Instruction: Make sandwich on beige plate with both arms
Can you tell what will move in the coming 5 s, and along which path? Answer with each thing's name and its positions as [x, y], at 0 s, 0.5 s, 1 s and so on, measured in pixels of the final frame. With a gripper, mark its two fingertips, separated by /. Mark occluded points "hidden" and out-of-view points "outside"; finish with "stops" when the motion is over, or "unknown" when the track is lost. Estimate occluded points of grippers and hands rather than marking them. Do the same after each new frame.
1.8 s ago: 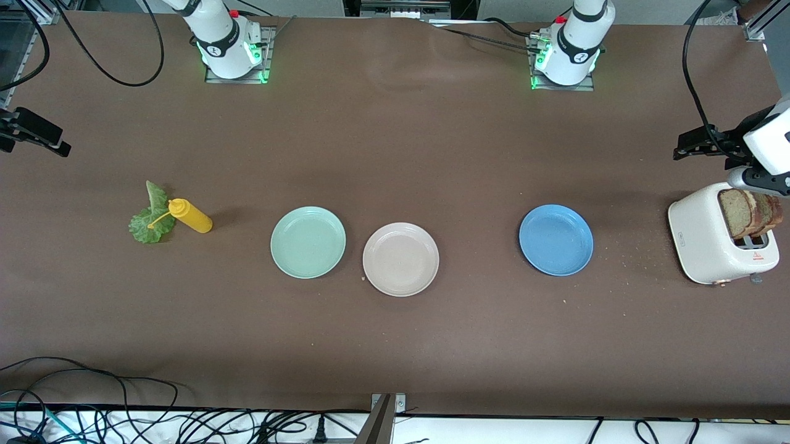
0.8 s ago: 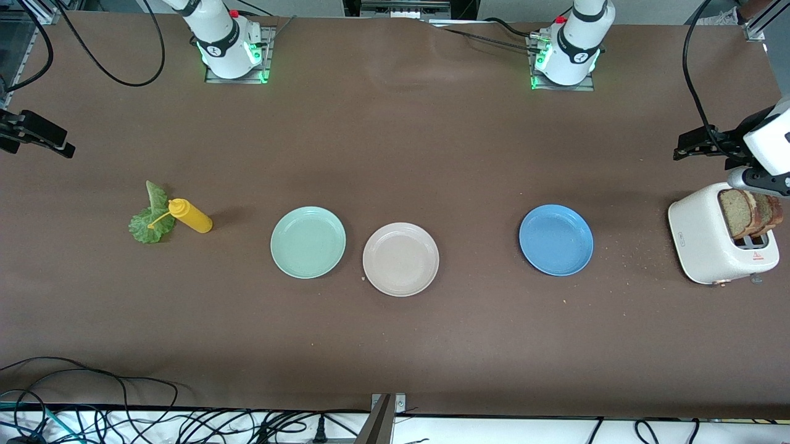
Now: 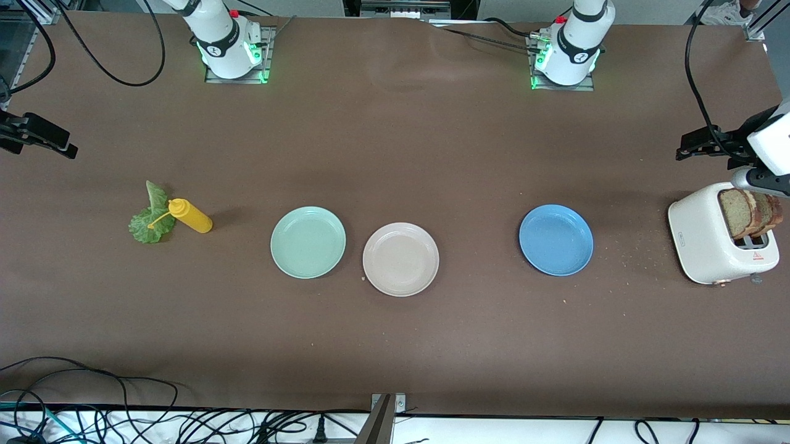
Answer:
robot's right gripper: [21, 149]/[72, 154] [24, 150]/[74, 154] [27, 152]/[77, 156] [29, 152]/[79, 157] [30, 152]/[79, 157] [30, 153]/[80, 157] [32, 153]/[81, 158] stops

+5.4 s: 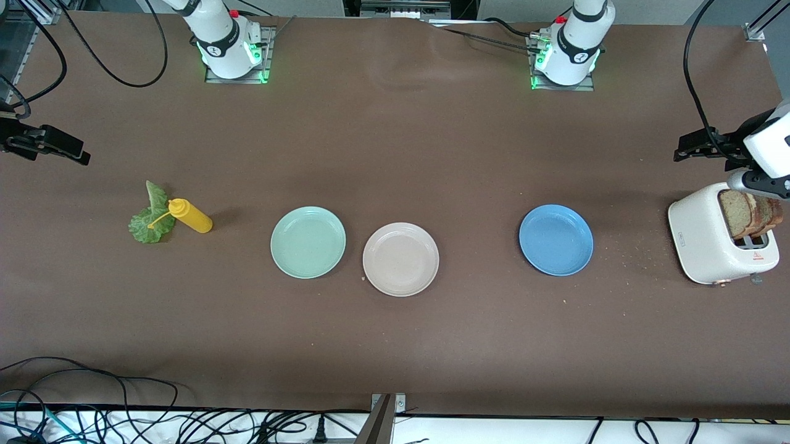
robot's left gripper: [677, 156]/[724, 166] [676, 156]/[724, 166] [676, 156]/[724, 166] [676, 156]/[724, 166] [676, 156]/[724, 166] [676, 156]/[724, 166] [676, 156]/[724, 166] [676, 156]/[724, 166] [678, 157]/[725, 167] [722, 164]/[770, 166] [744, 186]/outside

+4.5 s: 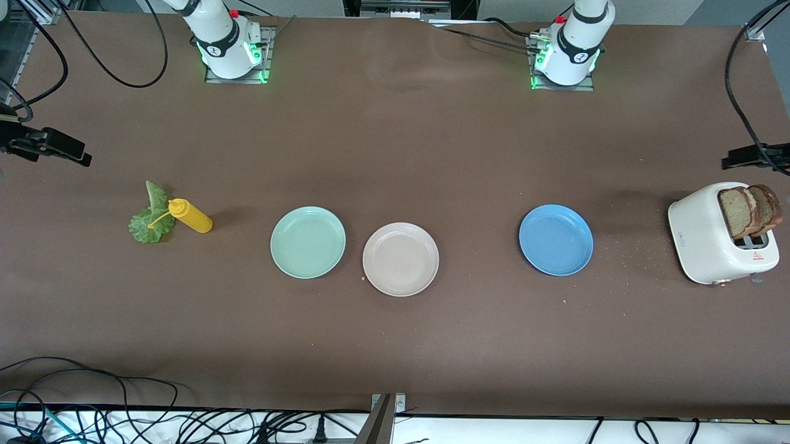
light brown bread slice: [736, 215] [736, 215] [736, 215] [736, 215] [736, 215] [736, 215] [736, 215] [735, 214] [733, 213] [731, 212] [682, 220]
robot's left gripper: [725, 164]/[772, 166] [744, 187]/outside [738, 199]/[783, 199] [732, 213]/[776, 213] [728, 216]/[771, 216] [725, 218]/[767, 217] [728, 218]/[752, 216] [737, 217]/[743, 216] [750, 211]/[756, 211] [747, 211]/[751, 210] [696, 219]/[700, 219]
robot's right gripper: [39, 157]/[87, 162] [36, 157]/[84, 162] [37, 158]/[85, 162] [38, 160]/[86, 164] [41, 163]/[90, 167] [41, 173]/[89, 177] [41, 175]/[90, 178] [41, 175]/[90, 178] [37, 178]/[86, 182] [22, 176]/[74, 180] [27, 178]/[78, 181]

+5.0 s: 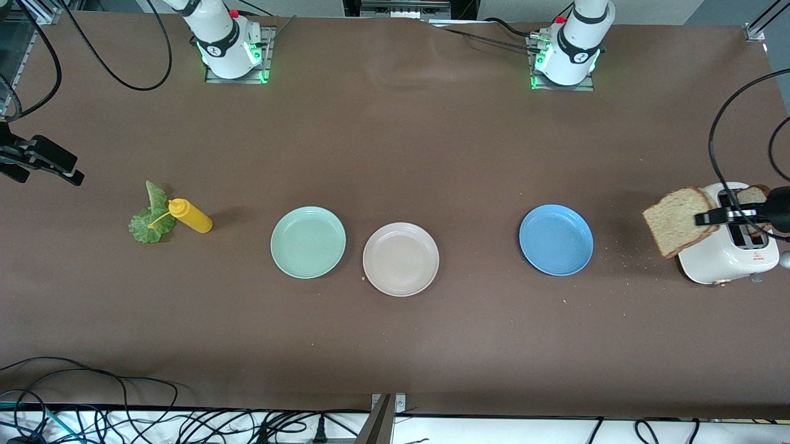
light brown bread slice: [680, 221] [589, 220] [523, 233] [457, 246] [415, 254] [399, 259] [398, 264] [400, 264] [407, 265] stops
robot's left gripper: [694, 220]/[697, 220] [606, 220]/[608, 221] [534, 236]/[536, 236] [465, 255]/[466, 254] [424, 257]/[426, 256] [414, 262]/[415, 261] [405, 265]/[406, 264] [406, 271]/[416, 266] [417, 277]/[430, 271] [422, 280]/[435, 273] [434, 284]/[450, 277]
robot's right gripper: [27, 178]/[78, 181] [27, 179]/[78, 181] [33, 183]/[83, 186] [39, 186]/[88, 189] [41, 187]/[90, 189] [44, 188]/[92, 191] [52, 194]/[98, 199] [81, 202]/[122, 208] [112, 203]/[148, 209] [118, 202]/[152, 206] [124, 207]/[156, 212]

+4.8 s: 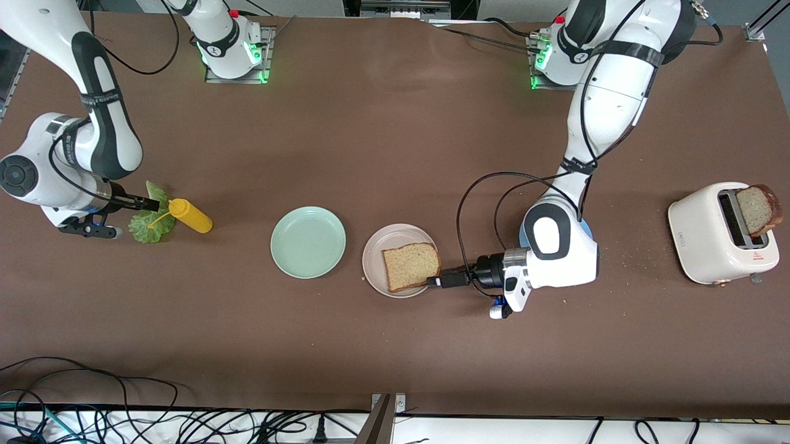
green lettuce leaf: [152, 217] [152, 217] [152, 217] [152, 217] [152, 217] [153, 217] [140, 215] [108, 210] [102, 218] [161, 245] [243, 264]
robot's left gripper: [427, 281]/[442, 274] [455, 289]/[473, 281] [519, 274]/[544, 268] [598, 248]/[634, 245] [624, 221]/[666, 219] [634, 171]/[683, 170] [646, 163]/[696, 162] [679, 159]/[730, 154] [713, 161]/[763, 153] [698, 160]/[746, 154] [676, 146]/[727, 145]
robot's right gripper: [121, 204]/[154, 209] [126, 209]/[158, 213] [127, 208]/[159, 213] [131, 209]/[163, 214] [132, 213]/[163, 219] [146, 218]/[160, 221] [148, 224]/[151, 224] [116, 216]/[119, 217] [91, 216]/[94, 217] [165, 246]/[167, 247] [259, 271]/[262, 272]

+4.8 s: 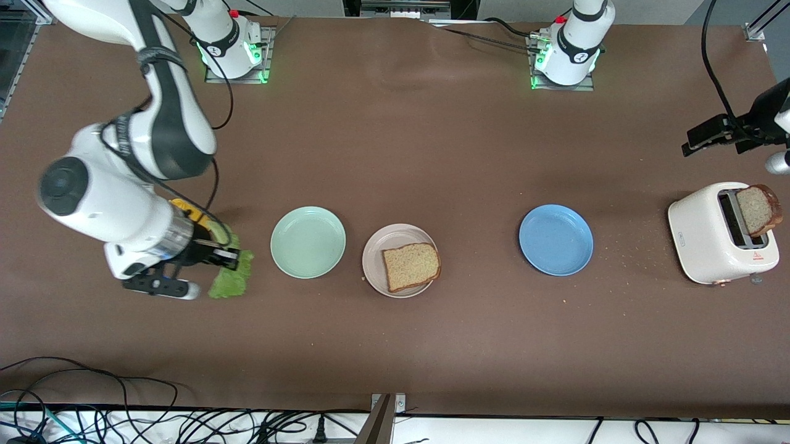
green lettuce leaf: [227, 263] [272, 266] [317, 269] [358, 271] [386, 272] [407, 269] [413, 263] [415, 264] [411, 278] [407, 291] [405, 297]
robot's left gripper: [685, 151]/[735, 149] [670, 144]/[721, 144] [671, 143]/[721, 142] [670, 150]/[718, 149] [694, 112]/[745, 109] [692, 135]/[739, 130] [704, 146]/[753, 140] [700, 150]/[749, 145] [689, 156]/[738, 153] stops
robot's right gripper: [230, 266]/[233, 266] [299, 277]/[301, 277] [319, 276]/[321, 278] [358, 280]/[358, 282] [388, 285]/[388, 287] [403, 274]/[403, 277] [407, 269]/[407, 271] [412, 262]/[411, 271] [406, 250]/[403, 280] [387, 249]/[385, 284] [365, 246]/[365, 281]

